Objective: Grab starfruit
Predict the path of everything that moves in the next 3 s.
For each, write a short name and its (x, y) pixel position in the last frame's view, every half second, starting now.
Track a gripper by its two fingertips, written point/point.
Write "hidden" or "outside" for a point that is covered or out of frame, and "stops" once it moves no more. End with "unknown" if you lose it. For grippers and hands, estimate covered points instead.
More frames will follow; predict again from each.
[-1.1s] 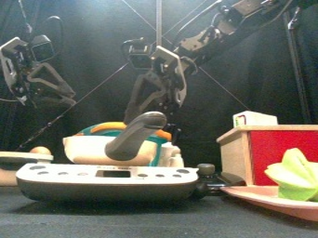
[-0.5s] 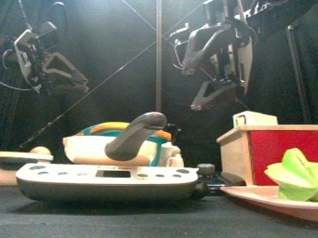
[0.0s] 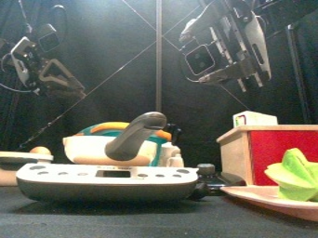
left gripper: (84, 89)/(84, 96) (83, 90)/(83, 97) (82, 92)/(82, 99) (81, 93)/(81, 100) stops
right gripper: (182, 40)/(201, 80) (164, 75)/(178, 103) (188, 88)/(207, 110) (217, 77)/(246, 100) (238, 105)/(284, 127) (260, 136)/(314, 157) (271, 163)/(316, 180)

